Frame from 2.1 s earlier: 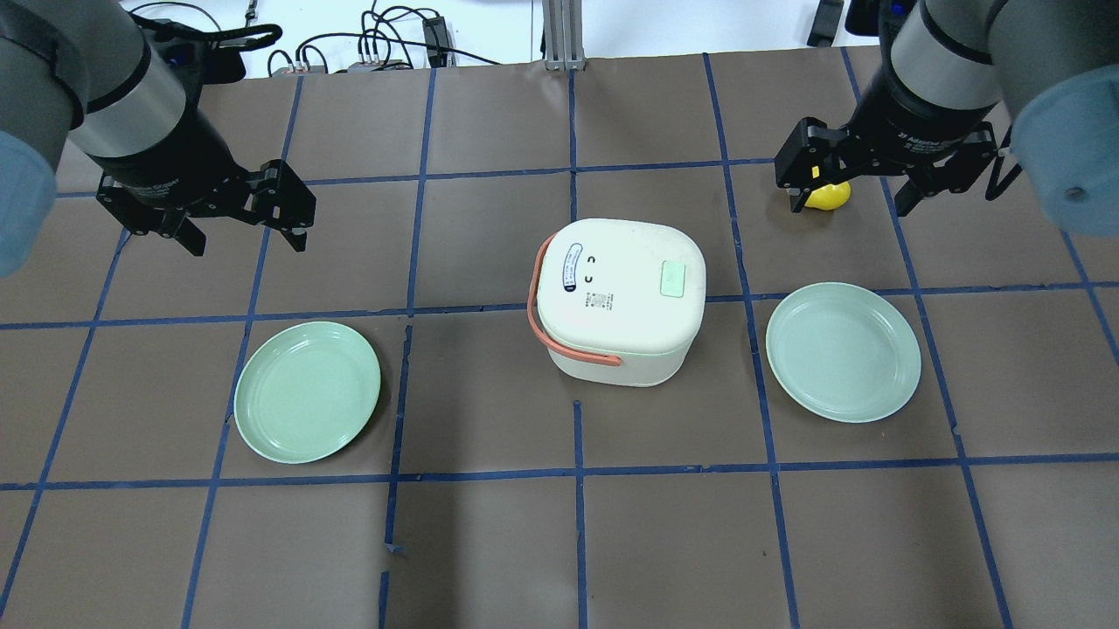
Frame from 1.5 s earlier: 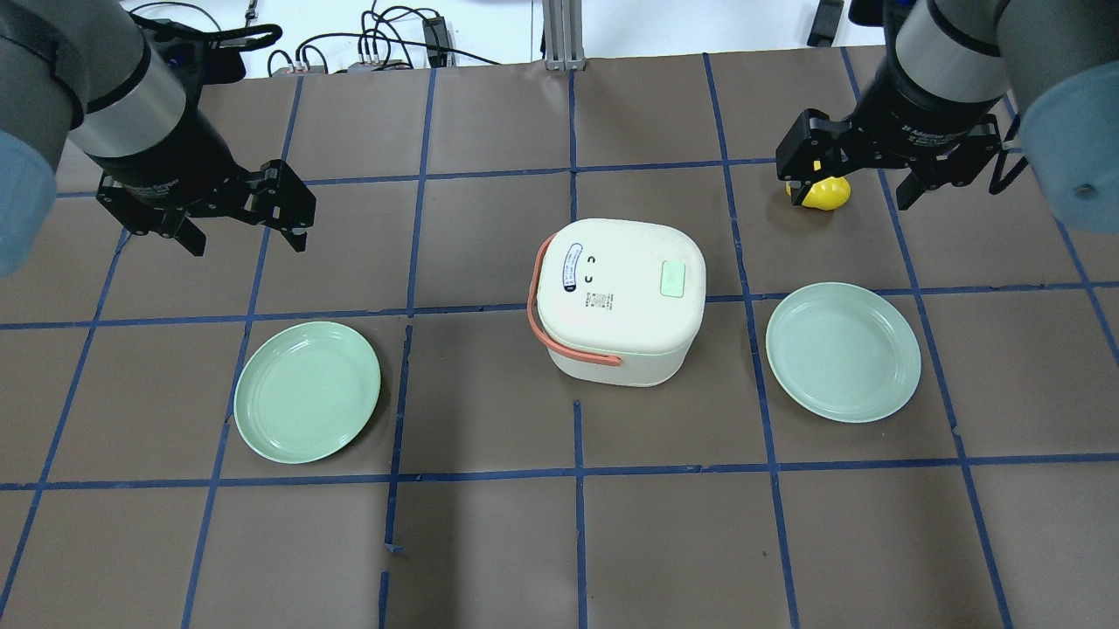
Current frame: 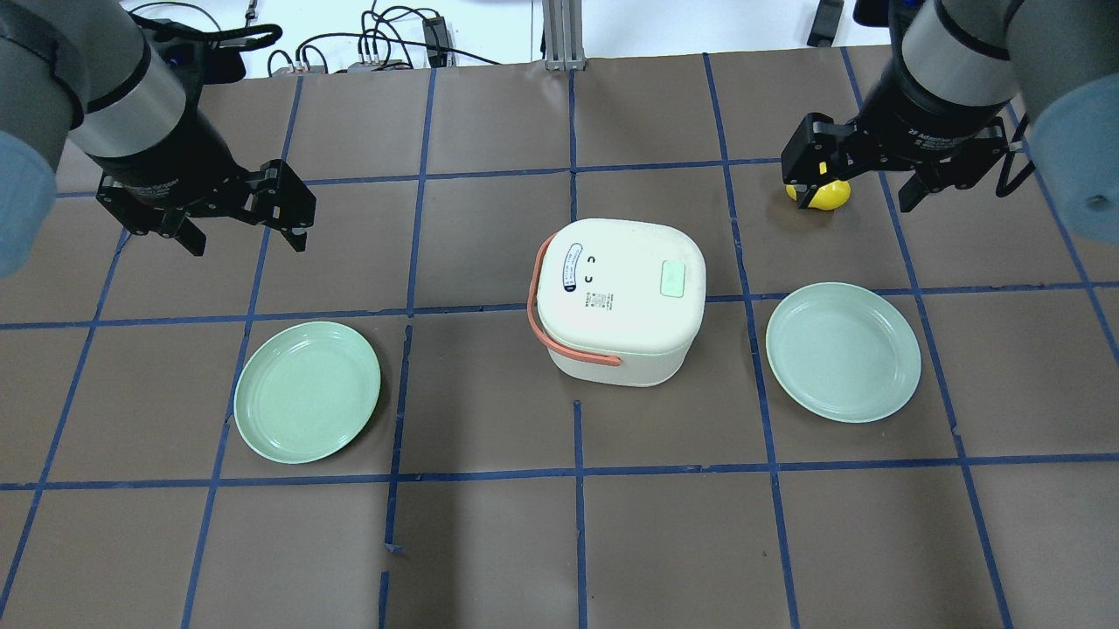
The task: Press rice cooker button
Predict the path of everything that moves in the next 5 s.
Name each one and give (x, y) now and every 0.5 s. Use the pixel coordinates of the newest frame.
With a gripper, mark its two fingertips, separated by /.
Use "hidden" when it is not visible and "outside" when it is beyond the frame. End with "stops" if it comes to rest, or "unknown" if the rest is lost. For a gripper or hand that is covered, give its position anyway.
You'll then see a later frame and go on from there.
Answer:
robot's right gripper: (804, 199)/(899, 203) (817, 222)/(845, 223) (783, 253)/(784, 253) (732, 258)/(733, 258) (711, 267)/(711, 267) (704, 260)/(705, 259) (691, 257)/(692, 257) (684, 262)/(684, 262) (673, 266)/(674, 266) stops

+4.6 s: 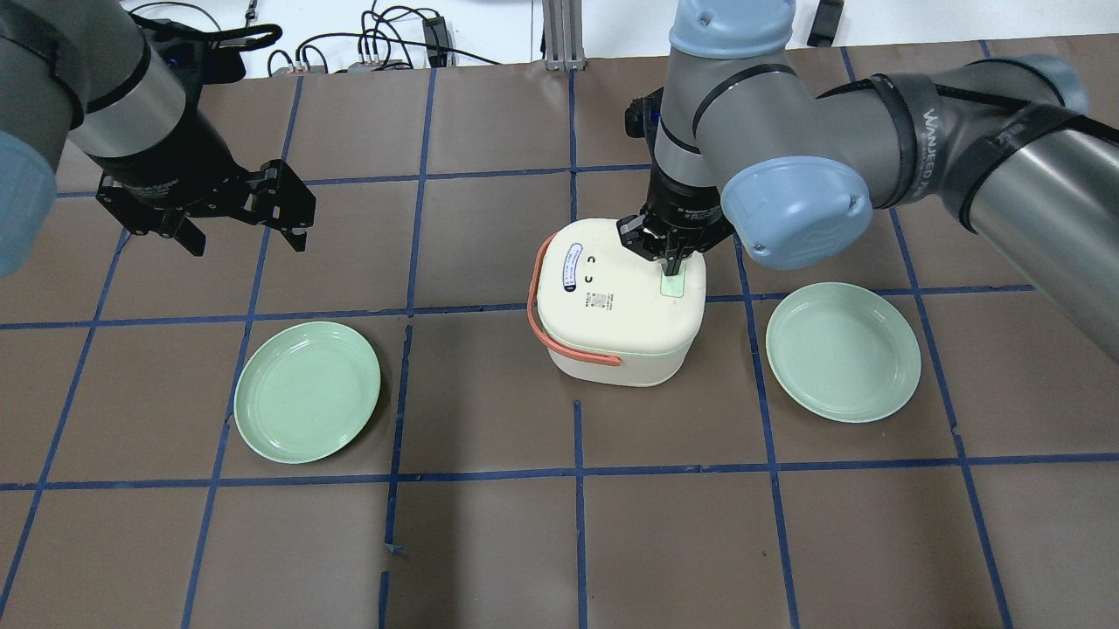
robot's right gripper: (670, 268)/(671, 267) (669, 267)/(669, 267) (670, 265)/(671, 265) (672, 263)/(672, 263) (672, 268)/(673, 268) (673, 269)/(673, 269) (676, 253)/(676, 253) (696, 243)/(698, 243) (736, 216)/(767, 214) (763, 193)/(852, 193) (786, 183)/(880, 185)

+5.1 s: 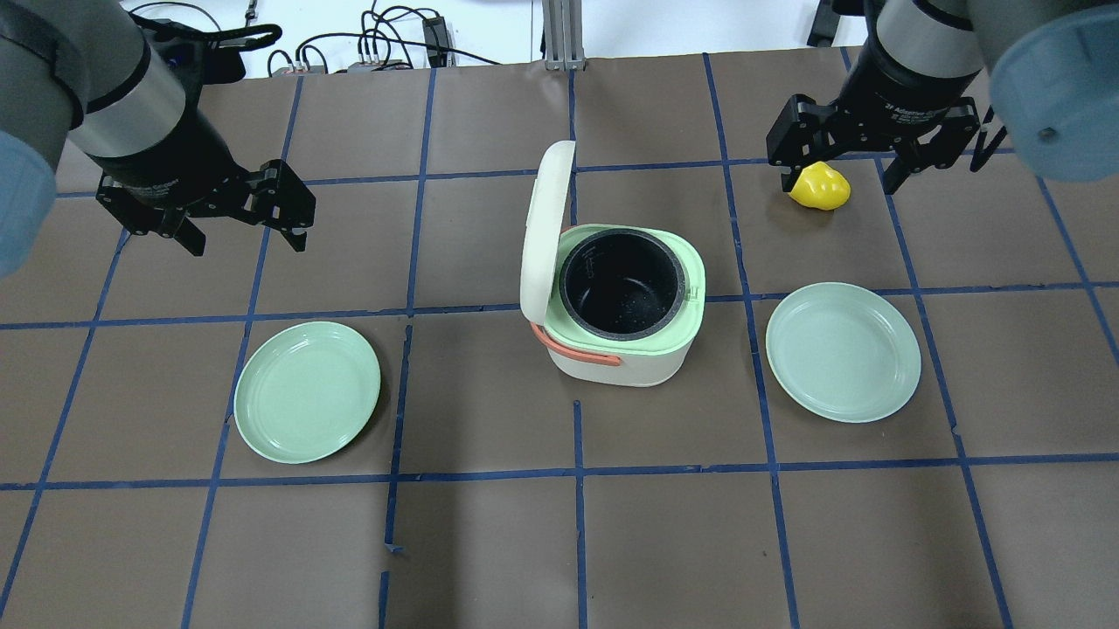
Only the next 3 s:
robot's right gripper: (790, 183)/(884, 186) (812, 178)/(906, 184) (812, 174)/(908, 180) (796, 178)/(892, 182) (793, 184)/(887, 187) stops

